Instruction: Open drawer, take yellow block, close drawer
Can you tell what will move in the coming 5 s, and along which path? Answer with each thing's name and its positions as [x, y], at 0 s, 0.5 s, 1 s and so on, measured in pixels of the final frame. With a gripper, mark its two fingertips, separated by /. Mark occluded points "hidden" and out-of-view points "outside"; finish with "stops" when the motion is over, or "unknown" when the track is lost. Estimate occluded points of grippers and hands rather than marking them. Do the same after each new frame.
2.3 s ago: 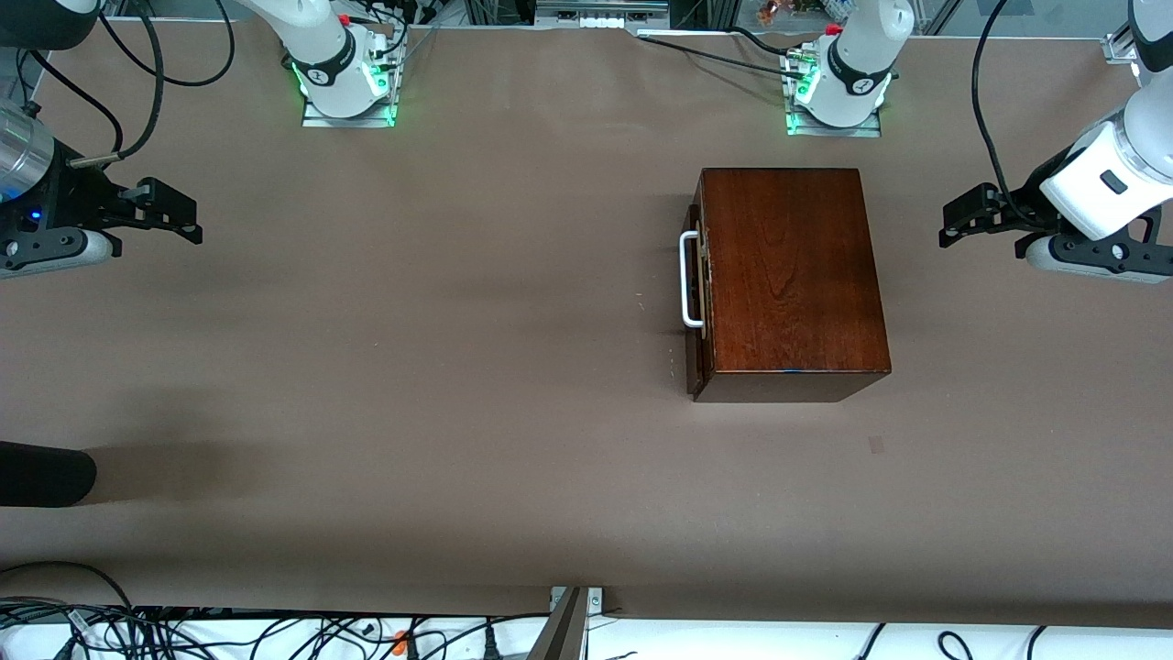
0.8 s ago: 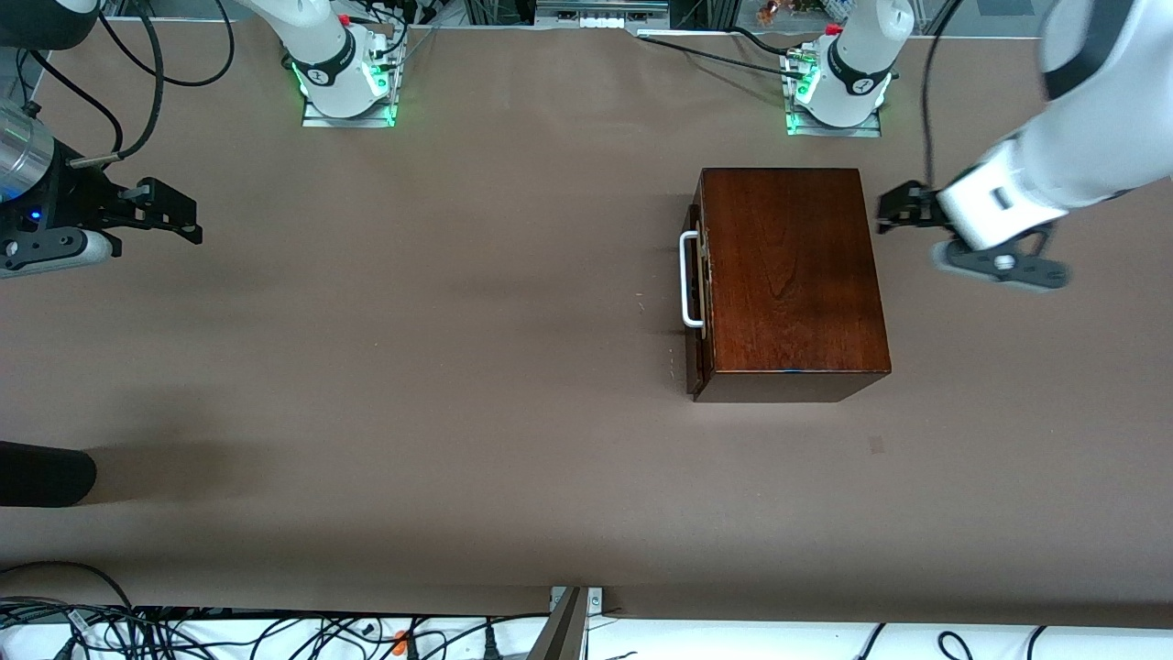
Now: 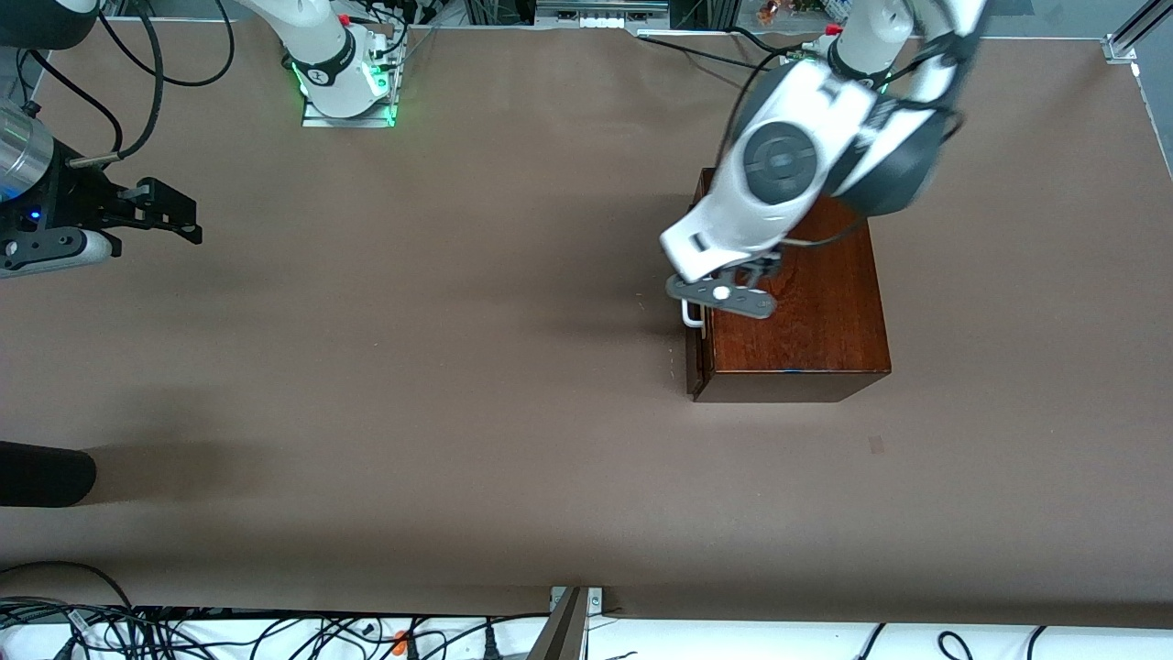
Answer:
wooden drawer with white handle: [772, 282] [772, 282] [771, 282] [766, 282] [761, 282] [744, 282] [728, 282] [721, 282] stops
robot's left gripper: [681, 257]/[739, 271] [642, 267]/[695, 272] [644, 276]/[694, 278] [641, 281]/[691, 282] [629, 284]/[678, 284] [599, 282]/[649, 283] [589, 281]/[639, 283] [577, 281]/[628, 282] [577, 279]/[627, 281] [586, 239]/[641, 243] [706, 251]/[773, 257]

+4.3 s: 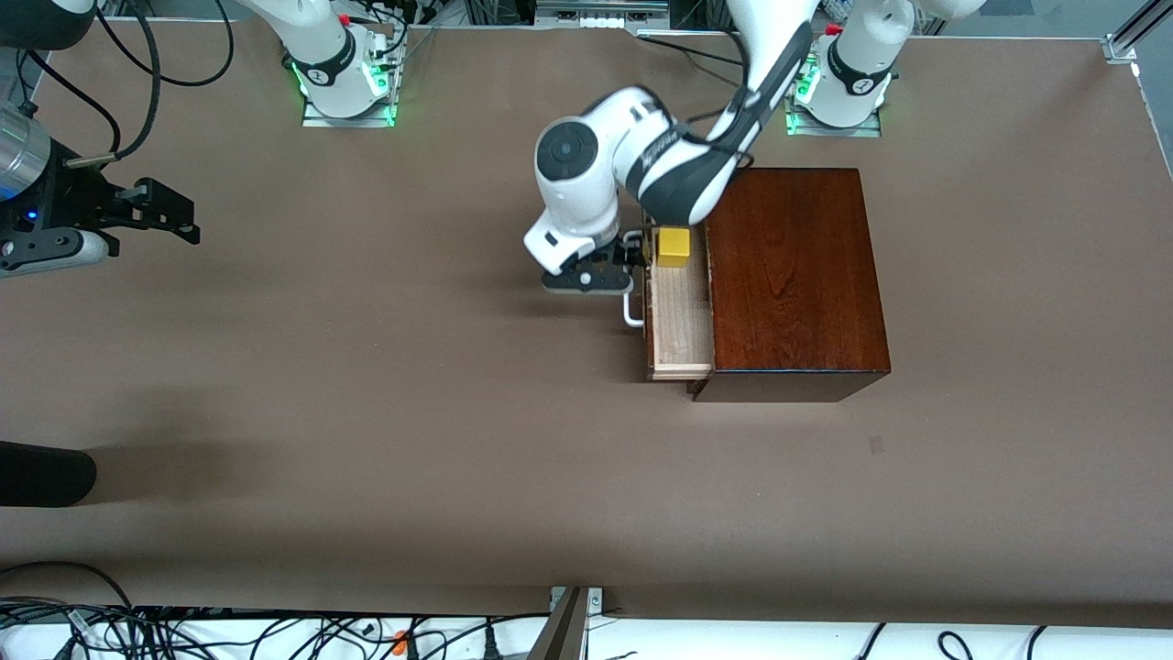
robot's left gripper: [575, 267]/[627, 269] [632, 240]/[693, 247] [799, 250]/[871, 257] [931, 266]/[1001, 271] [935, 249]/[1005, 254] stops
robot's right gripper: [121, 249]/[195, 238] [121, 248]/[195, 237] [154, 246]/[223, 231] [331, 265]/[389, 230] [509, 264]/[536, 210] [618, 272]/[627, 222] [665, 265]/[667, 218] [680, 249]/[680, 204] [672, 260]/[672, 215] [672, 261]/[672, 234] [666, 246]/[668, 218]

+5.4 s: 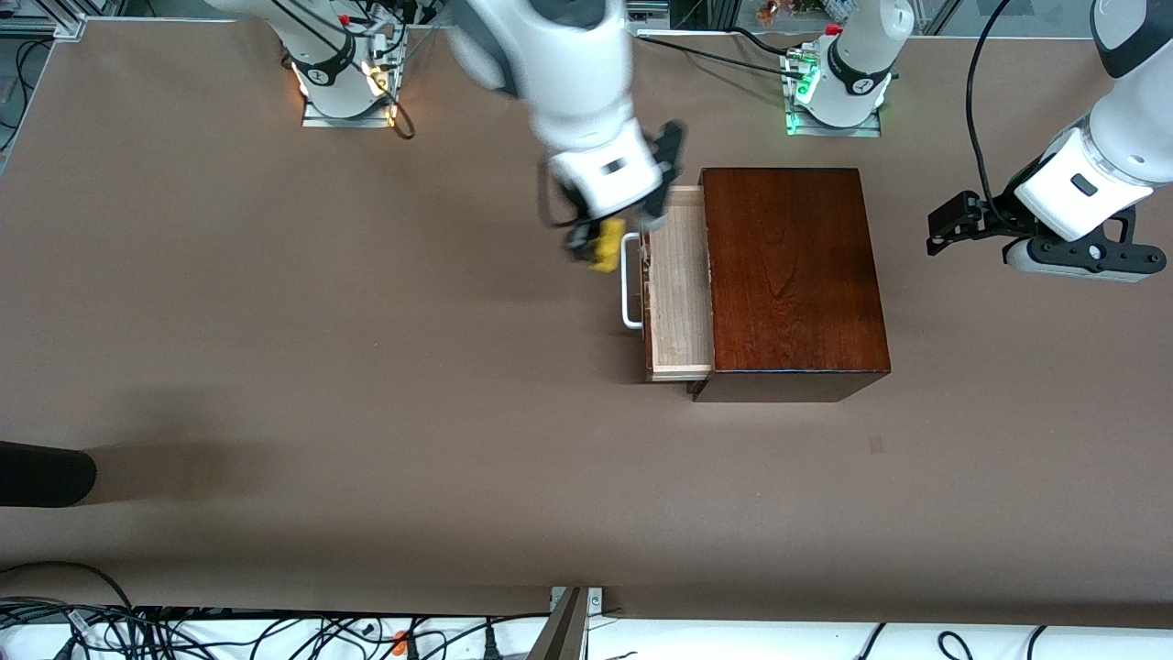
wooden drawer with white handle: [715, 282] [715, 282] [715, 282] [715, 282] [715, 282] [715, 282] [721, 282] [758, 282] [771, 282] stops
yellow block: [603, 244] [435, 302] [294, 346] [285, 337] [319, 340] [332, 347] stops
robot's left gripper: [932, 247]/[1002, 255] [924, 245]/[995, 255] [863, 220]/[928, 248] [733, 220]/[777, 266] [605, 235]/[619, 288] [590, 259]/[586, 308] [614, 262]/[610, 310] [652, 272]/[650, 321] [674, 279]/[672, 329] [670, 248]/[691, 303] [818, 256]/[870, 300]
robot's right gripper: [592, 261]/[603, 228] [384, 341]/[414, 311] [262, 348]/[295, 330] [260, 341]/[291, 333] [309, 347]/[338, 345] [318, 351]/[346, 350] [298, 350]/[347, 346] [226, 298]/[285, 291] [167, 239]/[234, 229] [132, 225]/[203, 216] [109, 227]/[183, 219]

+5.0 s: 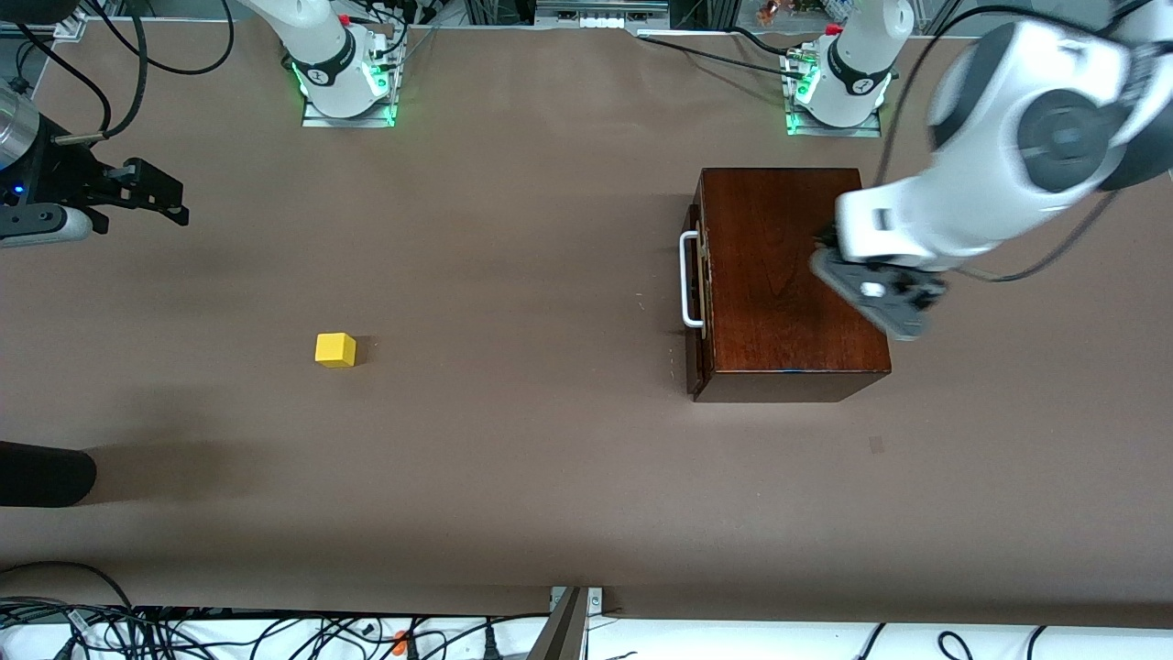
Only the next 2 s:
robot's left gripper: [827, 257]/[880, 300] [942, 247]/[1010, 254] [967, 251]/[1034, 255] [978, 253]/[1046, 256] [977, 252]/[1045, 255]

